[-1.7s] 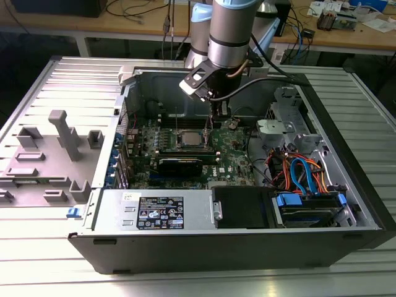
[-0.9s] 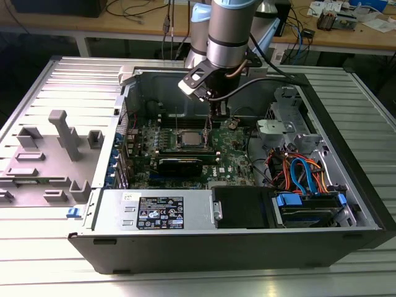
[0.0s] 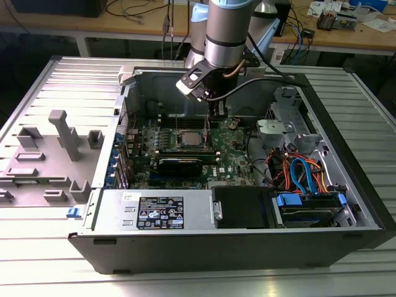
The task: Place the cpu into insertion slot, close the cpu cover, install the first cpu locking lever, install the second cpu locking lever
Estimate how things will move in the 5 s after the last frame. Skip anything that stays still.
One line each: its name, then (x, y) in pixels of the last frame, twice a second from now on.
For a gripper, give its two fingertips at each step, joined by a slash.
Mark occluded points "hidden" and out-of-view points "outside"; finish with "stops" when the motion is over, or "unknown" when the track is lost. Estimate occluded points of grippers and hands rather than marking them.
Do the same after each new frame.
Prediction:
metal CPU socket cover: (206, 129) (198, 134) (192, 138) stops

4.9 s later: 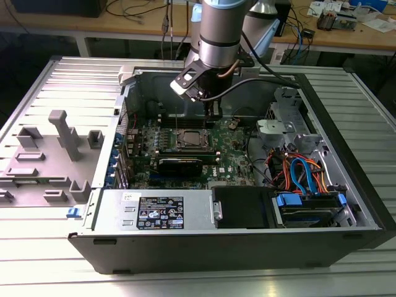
gripper: (208, 127)/(208, 127) (207, 127)/(207, 127) (207, 127)/(207, 127) (207, 127)/(207, 127) (206, 127)/(206, 127) (206, 127)/(206, 127) (206, 127)/(206, 127) (206, 127)/(206, 127) (204, 127)/(204, 127) (200, 129)/(200, 128) (196, 129)/(196, 129)

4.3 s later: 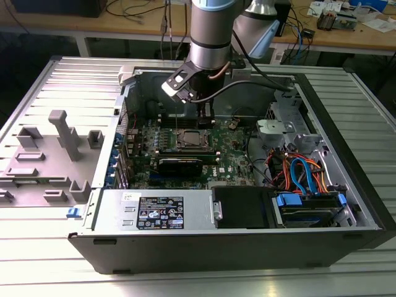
gripper: (201, 128)/(201, 128) (199, 129)/(199, 129) (194, 129)/(194, 129) (193, 129)/(193, 129) (193, 129)/(193, 129) (193, 129)/(193, 129) (193, 128)/(193, 128) (193, 125)/(193, 125) stops

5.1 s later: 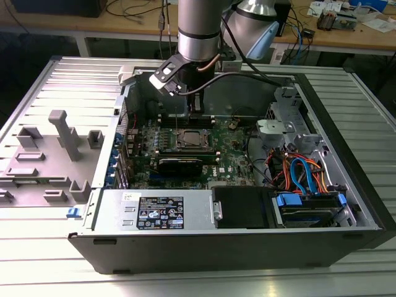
gripper: (193, 123)/(193, 123) (193, 123)/(193, 123) (193, 122)/(193, 122) (193, 120)/(193, 120) (193, 118)/(193, 118) (193, 116)/(193, 115) stops

